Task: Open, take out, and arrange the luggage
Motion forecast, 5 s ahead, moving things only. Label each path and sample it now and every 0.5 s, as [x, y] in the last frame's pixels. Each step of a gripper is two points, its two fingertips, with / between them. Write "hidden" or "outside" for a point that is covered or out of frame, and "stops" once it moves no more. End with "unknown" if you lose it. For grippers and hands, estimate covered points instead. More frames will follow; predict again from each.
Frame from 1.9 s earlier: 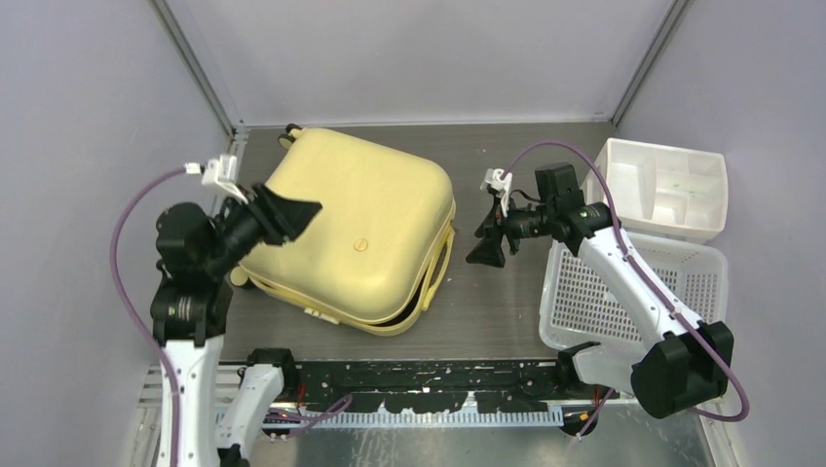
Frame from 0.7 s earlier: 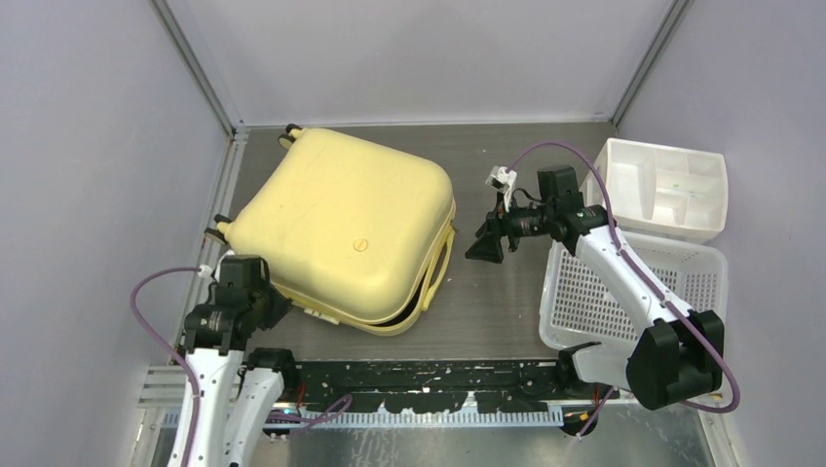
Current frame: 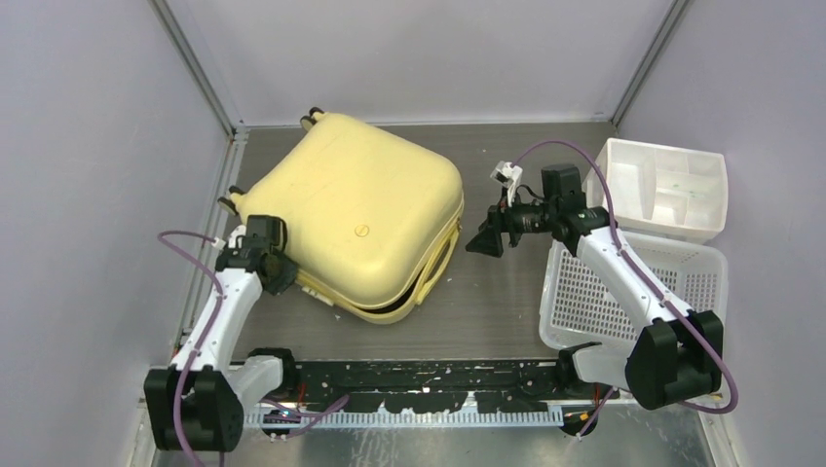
robot's left gripper: [289, 283]/[290, 282] [284, 251]/[290, 246] [301, 255]/[324, 255] [308, 258]/[331, 262] [308, 258]/[331, 262] [308, 259]/[331, 262] [321, 261]/[341, 263] [341, 278]/[353, 273] [428, 299]/[452, 319] [455, 250]/[478, 271] [454, 255]/[467, 275]
robot's right gripper: [467, 246]/[479, 229] [471, 232]/[488, 224] [462, 234]/[474, 226] [457, 226]/[465, 218] [463, 220]/[465, 218] [470, 213]/[471, 213] [473, 208]/[473, 207] stops

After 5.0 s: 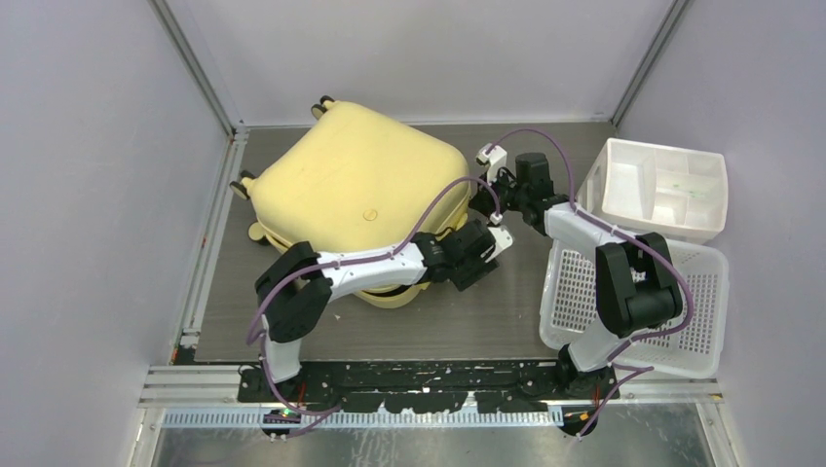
yellow hard-shell suitcase: [360, 206] [360, 206] [360, 207] [352, 208] [344, 210] [337, 212] [331, 212] stops
robot's left gripper: [454, 255]/[467, 275] [453, 243]/[468, 265] [446, 247]/[454, 260] [438, 264]/[440, 266] [400, 296]/[401, 299] [376, 314]/[375, 317] [361, 321]/[360, 324] [359, 314]/[358, 317] [398, 277]/[409, 320] [402, 272]/[423, 309] [394, 272]/[407, 290]
robot's right gripper: [471, 203]/[471, 203] [471, 203]/[471, 203] [471, 204]/[471, 203] [469, 211]/[469, 211] [458, 229]/[459, 229] [447, 234]/[447, 234] [435, 231]/[435, 230] [424, 218]/[424, 217] [432, 209]/[432, 209] stops

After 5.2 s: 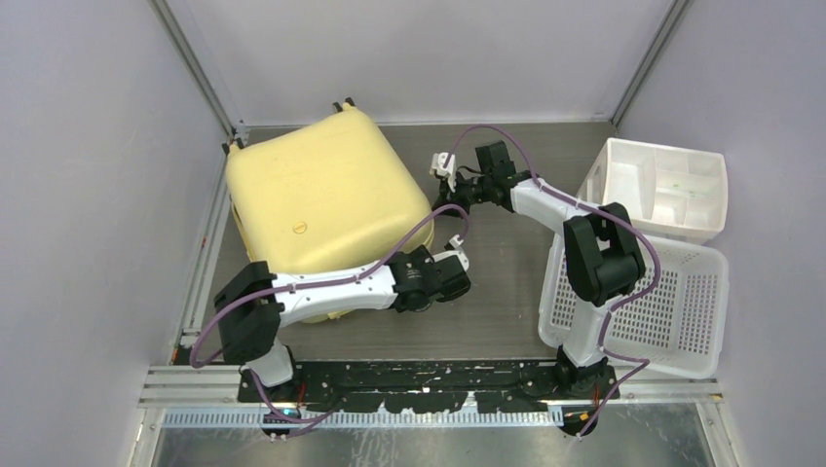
yellow hard-shell suitcase: [328, 209] [328, 209] [328, 209] [330, 209] [337, 208] [351, 204] [366, 201] [377, 199] stops
robot's left gripper: [394, 271]/[405, 288] [407, 280]/[421, 302] [390, 277]/[402, 296] [397, 280]/[398, 282] [403, 285]/[403, 287] [398, 293]/[397, 296] [392, 295]/[391, 298] [379, 305]/[377, 310] [375, 245]/[396, 284] [356, 228]/[385, 250] [298, 208]/[334, 208]
robot's right gripper: [434, 210]/[434, 210] [434, 211]/[434, 210] [434, 211]/[434, 210] [435, 210]/[435, 210] [446, 215]/[446, 214] [470, 240]/[471, 239] [470, 242]/[470, 242] [479, 242]/[484, 228] [490, 217]/[498, 198] [490, 227]/[497, 207] [512, 192]/[519, 183]

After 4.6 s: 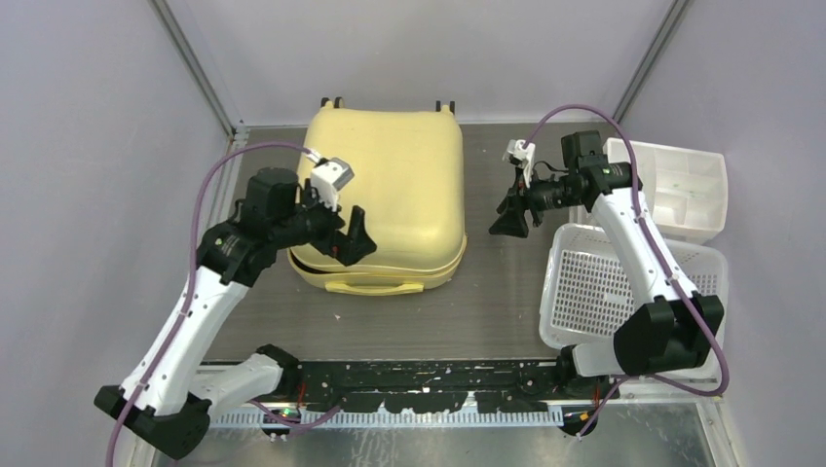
yellow hard-shell suitcase: [377, 199] [377, 199] [377, 199] [377, 199] [380, 199] [388, 199] [399, 200] stops
robot's left gripper: [346, 225]/[376, 245] [295, 205]/[331, 200] [246, 201]/[269, 185] [274, 230]/[287, 216] [280, 222]/[291, 211] [297, 212]/[312, 201] [326, 207]/[340, 199] [326, 219]/[348, 214] [311, 240]/[335, 230] [310, 248]/[332, 235] [310, 252]/[332, 239]
robot's right gripper: [491, 229]/[497, 211] [515, 181]/[521, 174] [491, 183]/[494, 180] [479, 186]/[484, 183] [475, 202]/[482, 198] [468, 201]/[484, 191] [466, 207]/[486, 196] [482, 216]/[504, 204] [483, 228]/[498, 233] [486, 222]/[494, 232] [502, 251]/[502, 251]

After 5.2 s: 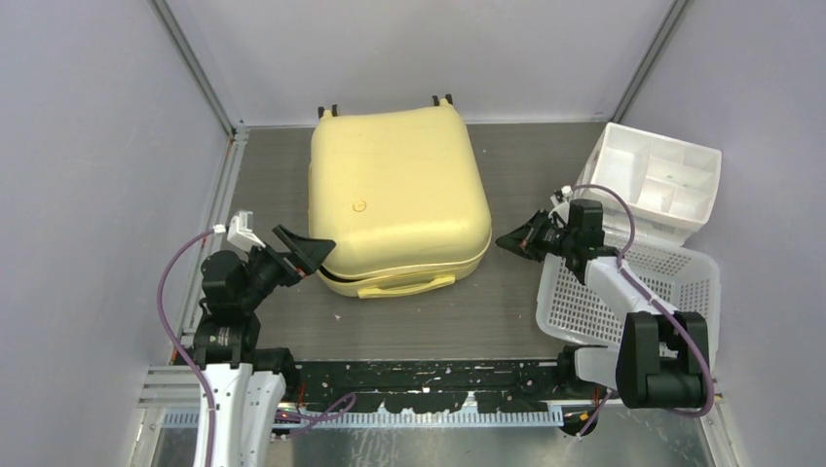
yellow hard-shell suitcase: [399, 200] [398, 200] [396, 200] [394, 200] [394, 198] [394, 197] [396, 194] [400, 189] [405, 182] [410, 175] [414, 169]
robot's left gripper: [311, 253]/[332, 240] [310, 254]/[331, 240] [298, 258]/[323, 243] [293, 271]/[301, 263] [308, 278]/[312, 272] [315, 279]/[324, 265] [321, 281]/[331, 258] [327, 268]/[335, 246] [326, 240]/[333, 223] [330, 218]/[336, 204] [350, 193]/[351, 182]
robot's right gripper: [498, 242]/[498, 242] [487, 246]/[487, 246] [485, 242]/[485, 242] [482, 241]/[483, 241] [481, 239]/[481, 239] [482, 236]/[482, 236] [484, 235]/[484, 236] [490, 241]/[493, 242] [500, 255]/[505, 248] [509, 228]/[522, 212] [506, 198]/[519, 189]

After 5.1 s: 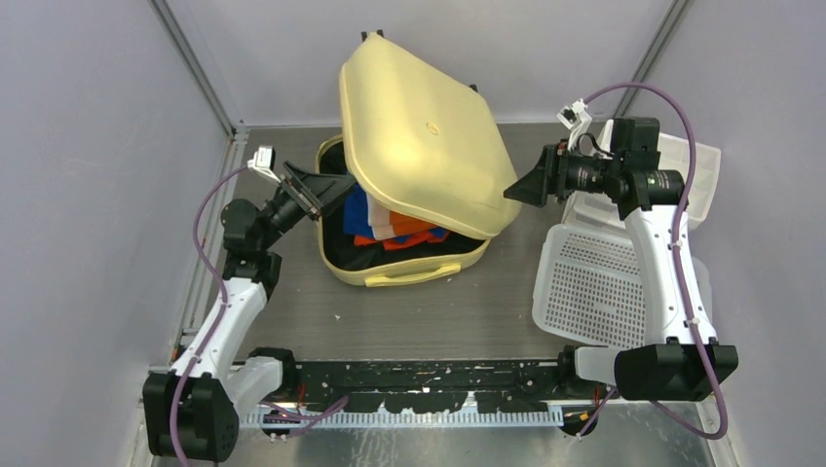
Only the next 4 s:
yellow hard-shell suitcase: [416, 168] [418, 167] [421, 164] [428, 159] [434, 156] [441, 155] [447, 154] stops
robot's left gripper: [354, 187]/[354, 176] [393, 161]/[394, 152] [405, 142]/[407, 133] [456, 122]/[458, 116] [495, 111]/[499, 103] [527, 111]/[536, 100] [546, 113]/[554, 100] [549, 111]/[557, 98] [547, 116]/[554, 105]
robot's right gripper: [506, 192]/[520, 185] [510, 152]/[531, 148] [510, 157]/[532, 148] [516, 154]/[542, 135] [528, 163]/[560, 140] [534, 208]/[571, 187] [527, 210]/[564, 194] [542, 188]/[586, 172] [595, 116]/[649, 111]

